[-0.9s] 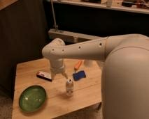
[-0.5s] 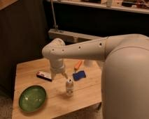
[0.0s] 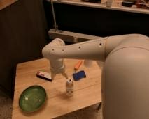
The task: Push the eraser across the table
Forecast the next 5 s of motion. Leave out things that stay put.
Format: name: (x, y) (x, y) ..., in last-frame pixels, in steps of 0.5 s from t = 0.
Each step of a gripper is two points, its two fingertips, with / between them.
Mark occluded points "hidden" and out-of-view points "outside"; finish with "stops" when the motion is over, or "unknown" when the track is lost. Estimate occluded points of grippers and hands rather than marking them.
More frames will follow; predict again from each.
robot's right gripper: (52, 78)/(67, 77) (52, 78)/(67, 77) (52, 78)/(67, 77) (53, 75)/(67, 73) (51, 67)/(65, 65) (51, 66)/(64, 65) (53, 61)/(66, 60) (51, 62)/(61, 61) (53, 62)/(55, 61) stops

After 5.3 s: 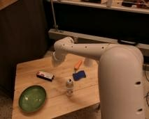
black and white eraser: (45, 76) (45, 76) (45, 76) (45, 76) (45, 76) (45, 76) (44, 77) (42, 79) (38, 83) (36, 88) (34, 91)
green bowl: (33, 99) (33, 99) (33, 99) (33, 99) (33, 99) (33, 99) (33, 99) (33, 99) (32, 99) (31, 103) (30, 107)
robot's right gripper: (54, 65)/(54, 65) (51, 71)/(52, 70) (50, 72)/(51, 72) (50, 71)/(51, 71) (48, 71)/(49, 71) (48, 70)/(49, 70) (46, 72)/(46, 71) (43, 74)/(44, 74) (38, 79)/(39, 78) (34, 84)/(35, 83) (30, 90)/(31, 89)

